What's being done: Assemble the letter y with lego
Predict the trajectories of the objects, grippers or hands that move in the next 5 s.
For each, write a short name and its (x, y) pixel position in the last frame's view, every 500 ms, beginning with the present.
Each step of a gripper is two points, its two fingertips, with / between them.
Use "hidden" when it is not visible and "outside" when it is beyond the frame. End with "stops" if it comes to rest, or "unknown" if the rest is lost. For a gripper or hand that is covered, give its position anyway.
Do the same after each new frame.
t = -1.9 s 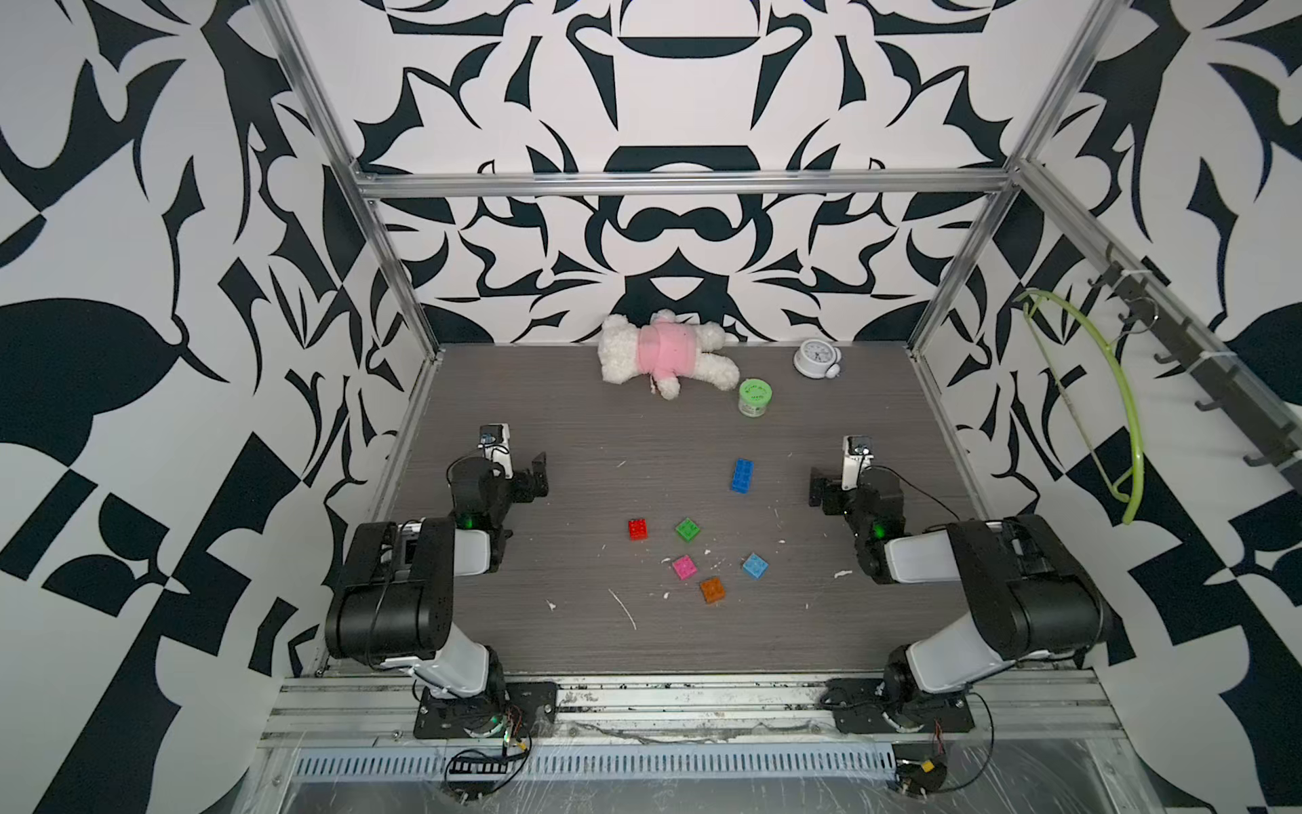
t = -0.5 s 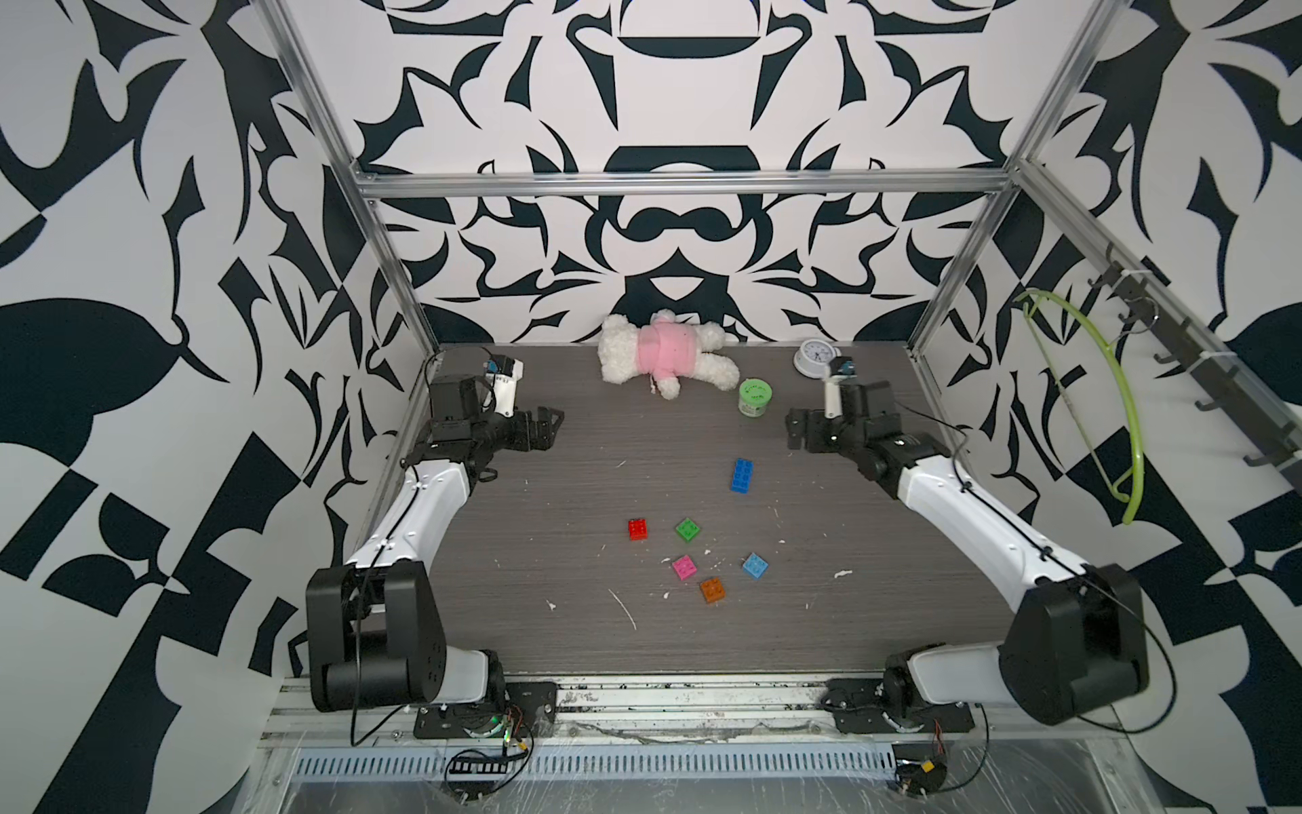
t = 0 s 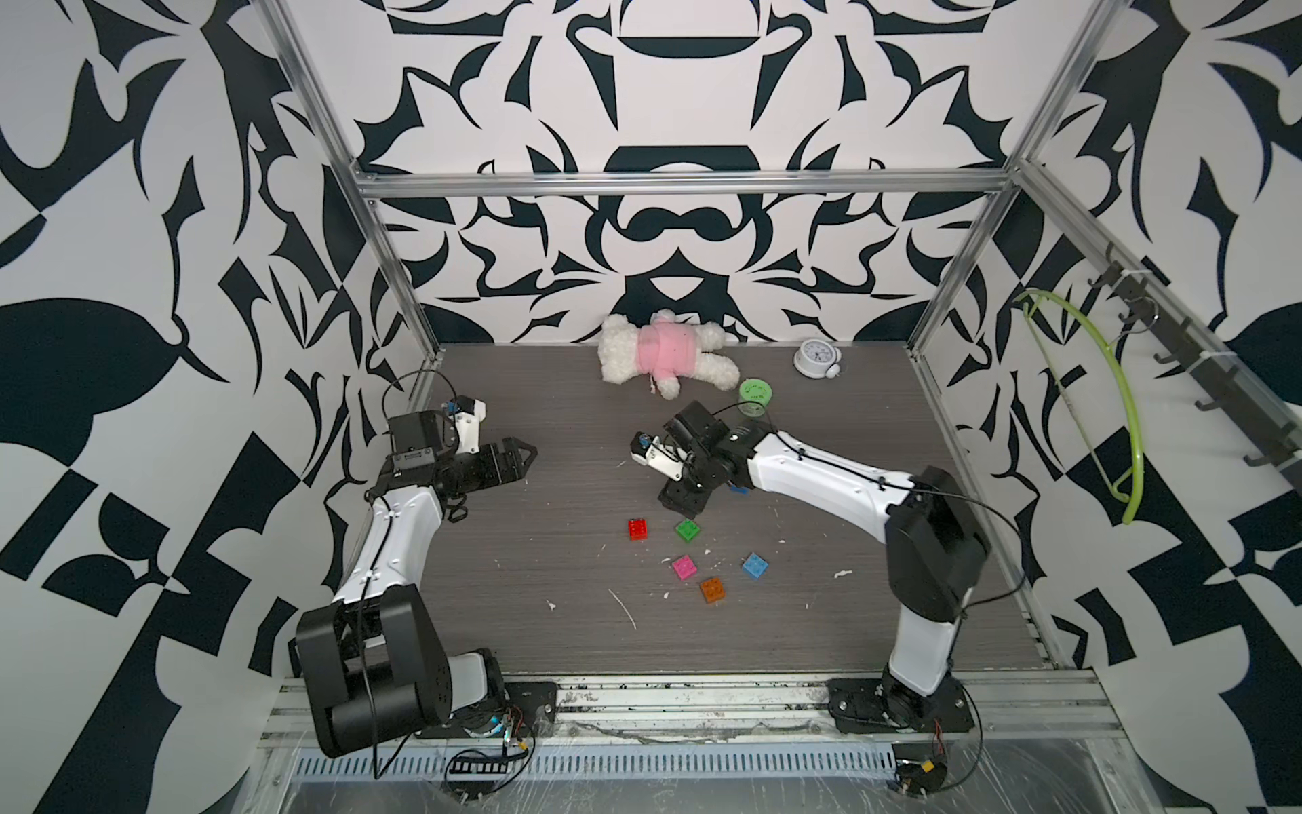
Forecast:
red lego brick: (637, 529) (637, 529) (637, 529) (635, 526) (652, 495) (661, 483) stops
right gripper: (669, 507)/(690, 517) (646, 536)/(674, 539) (641, 538)/(662, 538) (636, 531)/(653, 531) (652, 499)/(669, 499) (661, 488)/(680, 488) (667, 503)/(687, 507) (677, 525)/(696, 535) stops

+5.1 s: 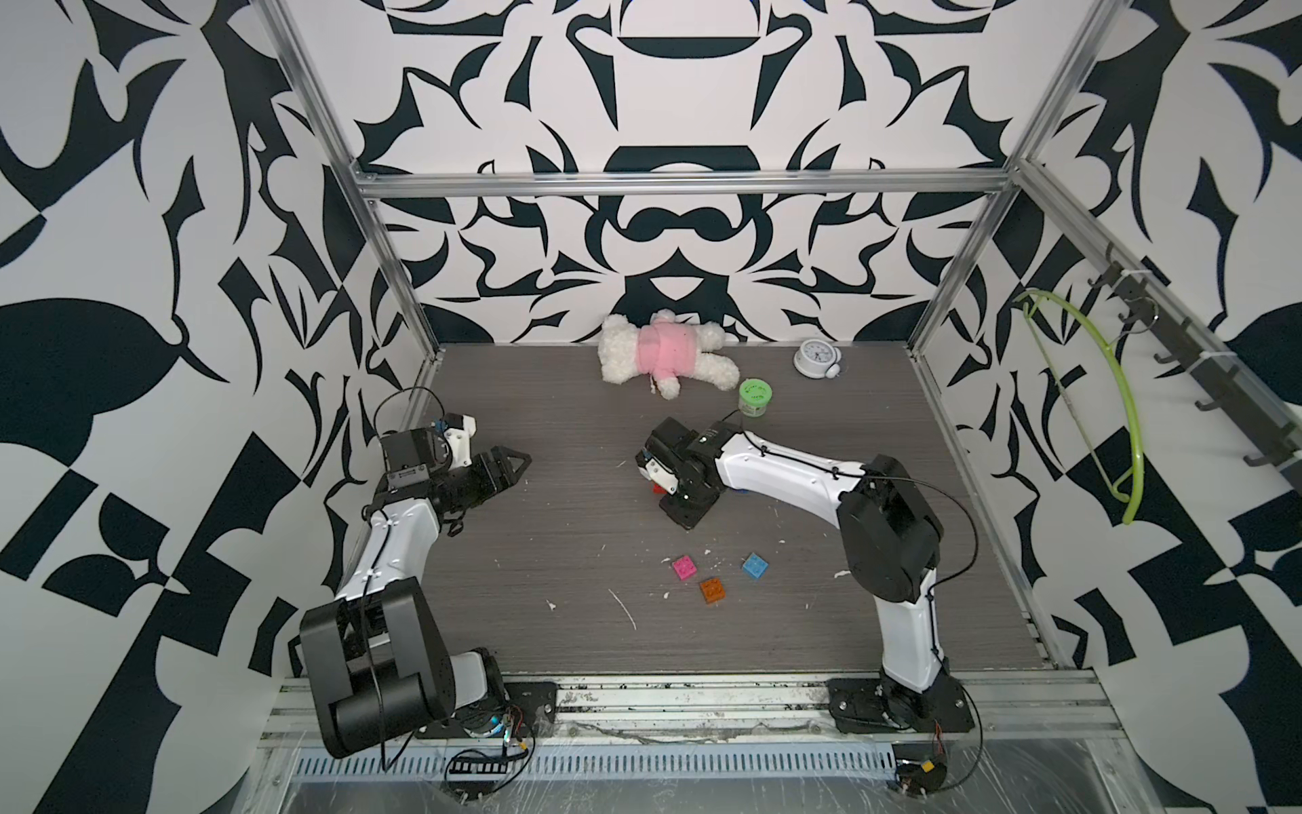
red lego brick: (661, 484) (661, 484) (661, 484) (661, 484) (662, 484) (663, 484) (663, 486) (663, 486) (671, 493) (679, 499) (684, 503)
right gripper: (673, 517)/(688, 527) (667, 472)/(686, 476) (666, 477)/(684, 478) (665, 480)/(684, 480) (666, 483)/(684, 483) (667, 484)/(686, 484) (665, 486)/(684, 486) (665, 486)/(684, 486) (673, 494)/(691, 495) (681, 502)/(699, 504) (698, 517)/(716, 521)

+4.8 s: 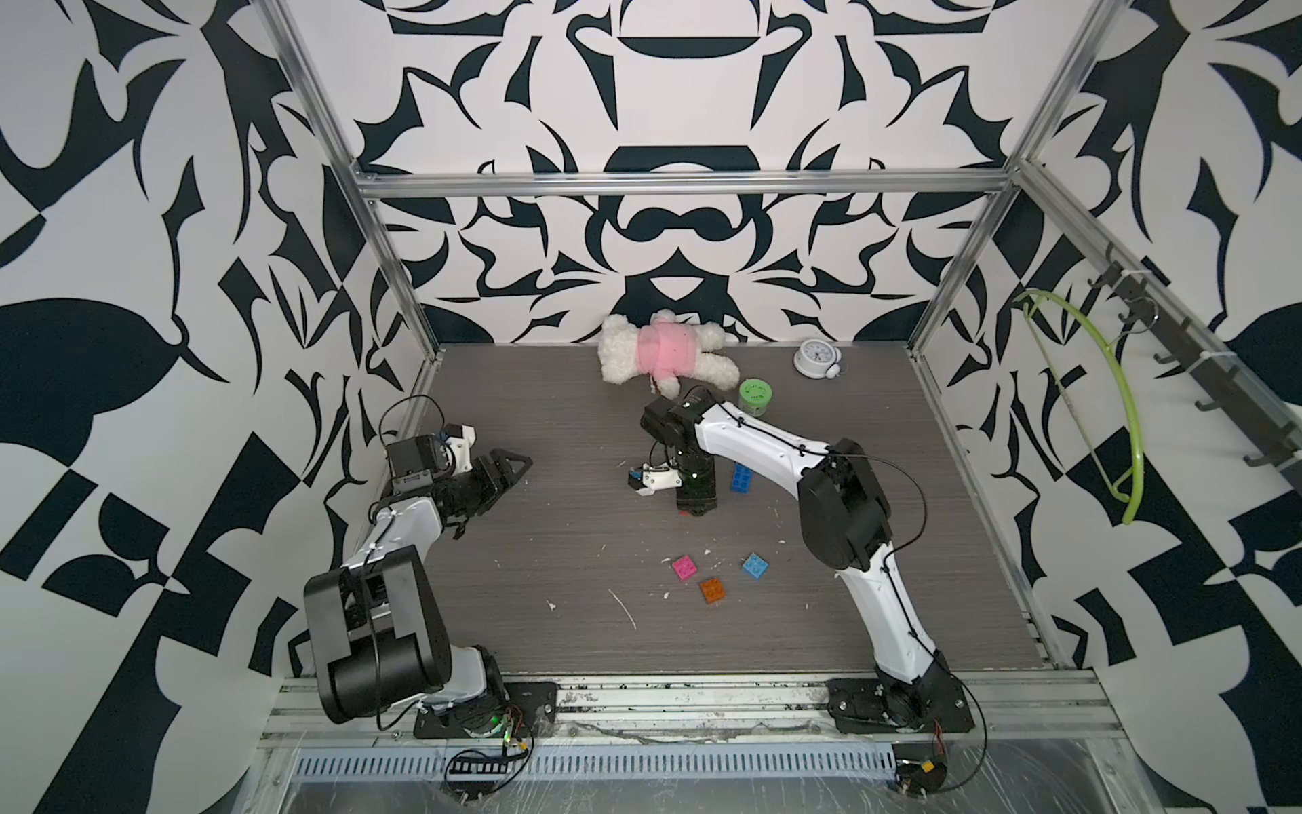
light blue lego brick: (755, 566) (755, 566) (755, 566) hidden hidden hidden hidden hidden (651, 507) stops
right gripper: (686, 507)/(704, 509) (716, 532)/(734, 539) (747, 558)/(765, 570) (743, 568)/(757, 578) (740, 564)/(755, 574) (668, 528)/(687, 537) (642, 519)/(662, 523) (642, 512)/(661, 514) (645, 509)/(671, 511) (682, 516)/(705, 516) (686, 510)/(707, 510)

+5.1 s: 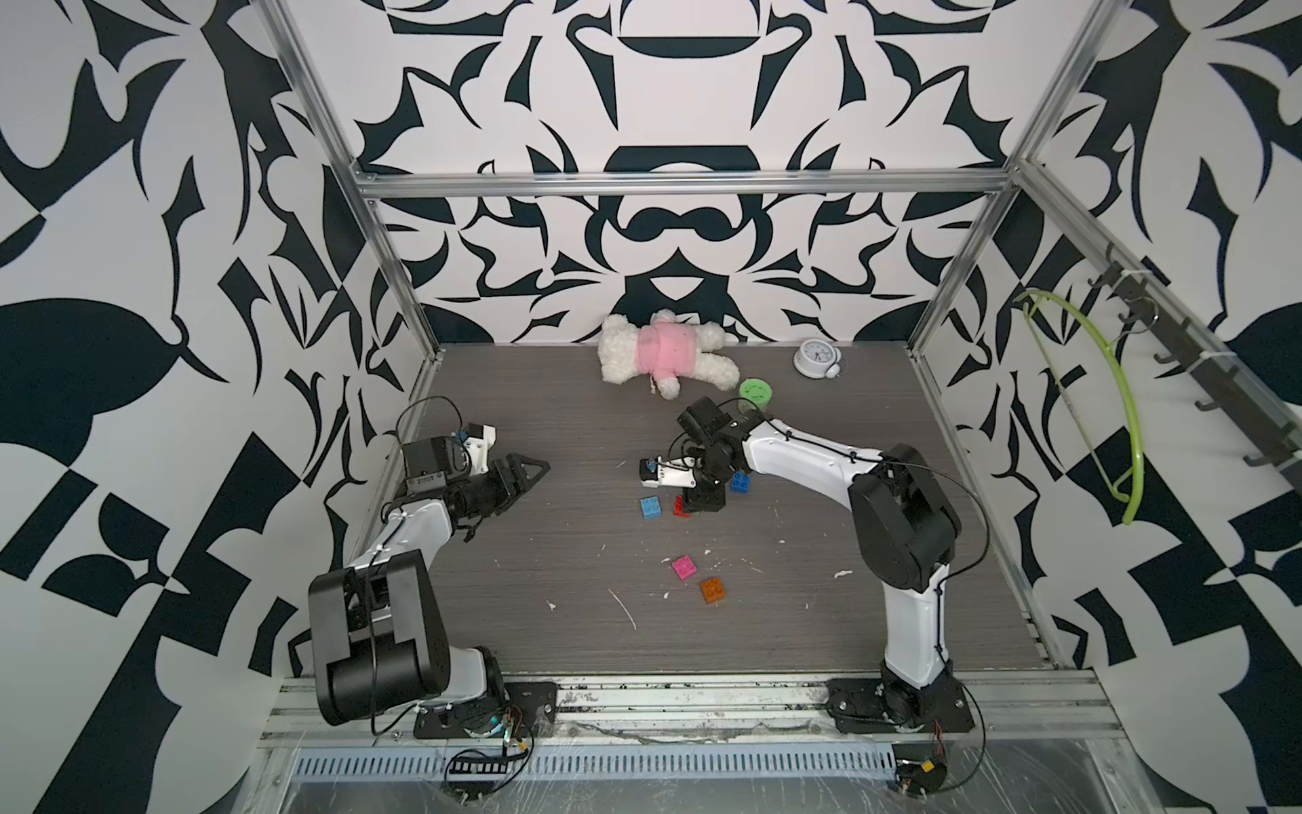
left gripper: (537, 482)/(549, 464) (537, 482)/(549, 464) (537, 482)/(549, 464) (537, 482)/(549, 464) (537, 482)/(549, 464) (561, 494)/(574, 477) (592, 510)/(604, 493) (618, 521)/(629, 509) (632, 517)/(640, 507) (641, 509)/(645, 499) (643, 505)/(647, 495)

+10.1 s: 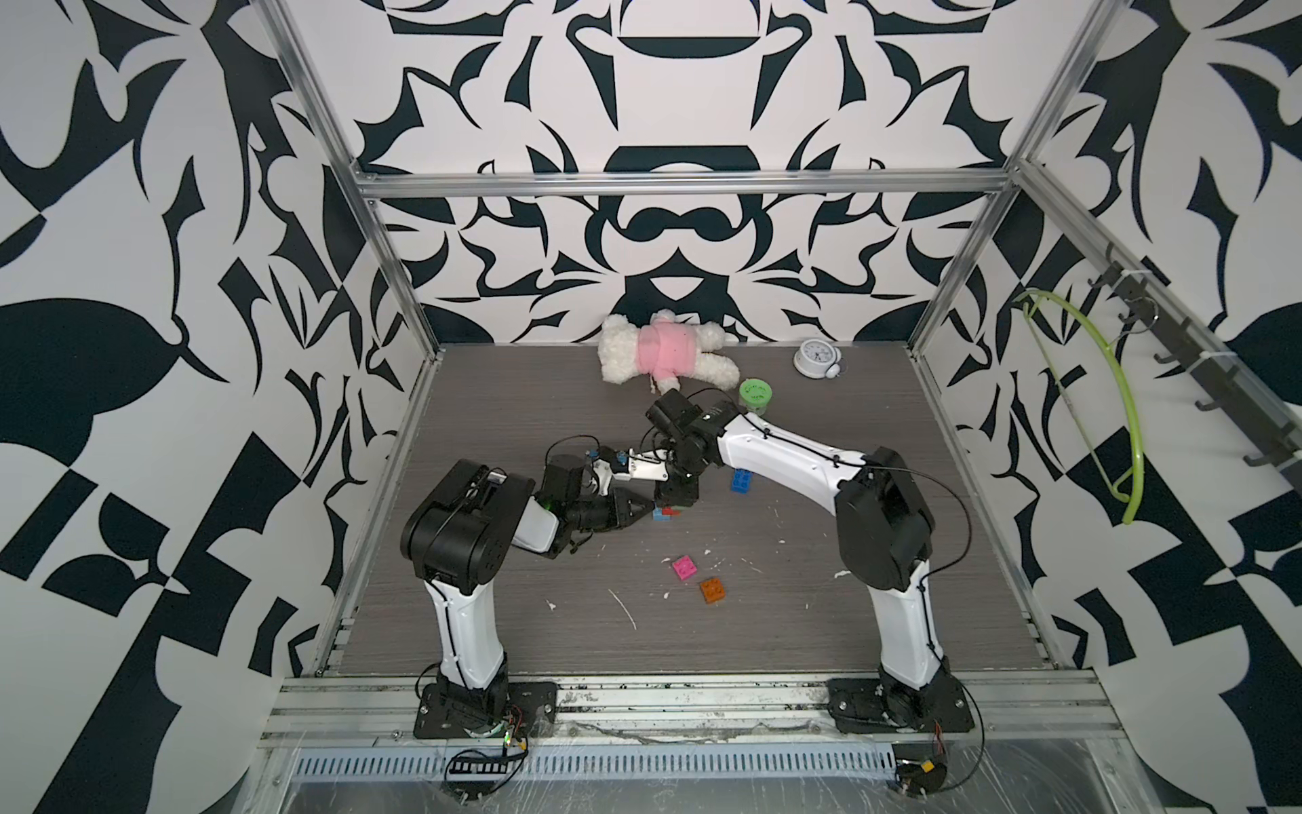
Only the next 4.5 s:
right gripper: (661, 503)/(690, 503) (679, 445)/(700, 461) (675, 468)/(695, 482) (671, 484)/(692, 497) (671, 485)/(691, 499) (668, 488)/(690, 502) (669, 494)/(690, 506) (669, 498)/(690, 510) (675, 493)/(695, 505) (716, 491)/(734, 498)

